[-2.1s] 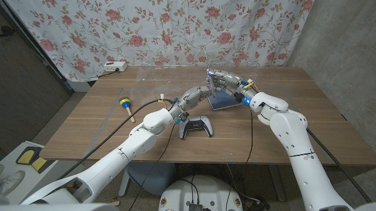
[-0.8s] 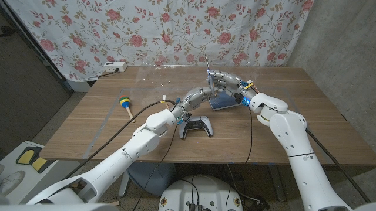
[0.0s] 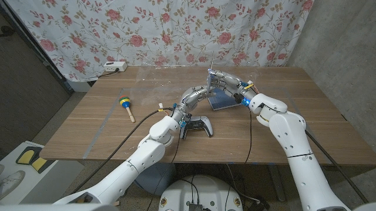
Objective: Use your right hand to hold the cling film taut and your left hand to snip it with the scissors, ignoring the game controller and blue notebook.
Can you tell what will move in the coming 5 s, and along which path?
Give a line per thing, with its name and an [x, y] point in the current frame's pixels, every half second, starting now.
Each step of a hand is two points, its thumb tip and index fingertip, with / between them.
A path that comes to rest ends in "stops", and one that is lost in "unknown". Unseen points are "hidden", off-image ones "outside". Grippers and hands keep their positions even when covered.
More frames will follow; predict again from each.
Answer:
grey-handled scissors: [210, 77] [210, 78] [209, 78] [208, 78] [207, 78] [207, 78] [204, 77] [201, 76] [197, 75] [191, 76] [183, 77]
left robot hand: [209, 90]/[214, 87] [210, 90]/[215, 87] [210, 90]/[215, 88] [209, 90]/[215, 88] [209, 90]/[215, 88] [208, 90]/[215, 88] [206, 89]/[212, 87] [202, 88]/[209, 87] [199, 86]/[205, 86] [193, 87]/[200, 86] [186, 89]/[193, 87]
right robot hand: [211, 72]/[209, 73] [211, 72]/[209, 73] [210, 72]/[207, 73] [208, 72]/[205, 73] [207, 72]/[204, 73] [210, 68]/[206, 73] [215, 67]/[210, 73] [220, 67]/[214, 73] [225, 67]/[217, 74] [228, 68]/[220, 75] [230, 69]/[222, 77]

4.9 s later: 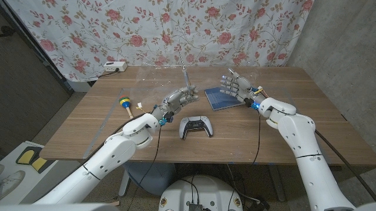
grey-handled scissors: [186, 77] [176, 79] [171, 83] [170, 89] [164, 92] [159, 92] [159, 93] [164, 95] [164, 96] stops
left robot hand: [189, 88]/[196, 87] [179, 90]/[186, 89] [173, 93]/[180, 91] [170, 94]/[176, 92] [165, 92]/[169, 89] [159, 88]/[162, 86] [159, 87]/[162, 85] [164, 88]/[167, 87] [164, 89]/[167, 88] stops
right robot hand: [229, 69]/[222, 77] [231, 69]/[224, 78] [232, 70]/[225, 79] [233, 71]/[226, 80] [233, 71]/[226, 80] [234, 70]/[227, 78] [236, 69]/[229, 77] [237, 69]/[230, 78] [234, 70]/[231, 78] [230, 70]/[231, 76] [226, 71]/[231, 68]

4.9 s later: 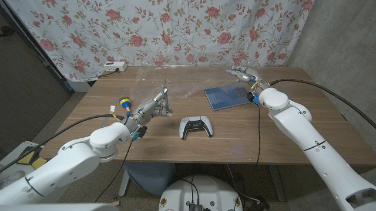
grey-handled scissors: [166, 98] [166, 99] [167, 99] [168, 100] [170, 101] [170, 101] stops
left robot hand: [165, 90]/[167, 91] [166, 90]/[167, 91] [167, 90]/[168, 91] [168, 91]/[169, 92] [169, 92]/[171, 93] [171, 93]/[172, 94] [171, 94]/[172, 95] stops
right robot hand: [226, 71]/[231, 68] [224, 73]/[231, 67] [222, 76]/[230, 68] [220, 79]/[227, 69] [217, 83]/[225, 71] [216, 86]/[222, 74] [215, 89]/[220, 75] [215, 91]/[219, 77] [216, 91]/[219, 78] [218, 91]/[219, 79] [220, 90]/[219, 82]

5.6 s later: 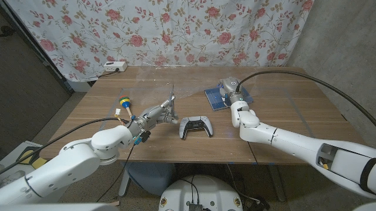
grey-handled scissors: [173, 104] [174, 103] [176, 103] [178, 102] [181, 102] [183, 102] [185, 102] stops
left robot hand: [173, 97]/[174, 98] [174, 97]/[175, 98] [176, 96]/[177, 98] [178, 96]/[179, 97] [181, 95]/[182, 97] [184, 95]/[184, 97] [186, 95]/[186, 97] stops
right robot hand: [222, 90]/[219, 84] [222, 87]/[220, 83] [223, 85]/[220, 81] [222, 83]/[219, 79] [222, 82]/[219, 78] stops

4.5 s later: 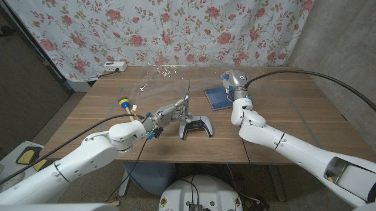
clear cling film: [196, 80] [197, 80] [198, 81] [199, 81] [200, 81] [201, 81] [202, 81] [202, 81] [204, 81] stops
right robot hand: [224, 81]/[222, 77] [224, 81]/[222, 77] [225, 82]/[222, 78] [226, 83]/[223, 79] [227, 83]/[224, 79] [228, 82]/[225, 79] [229, 82]/[226, 79] [229, 83]/[226, 79] [230, 83]/[227, 79] stops

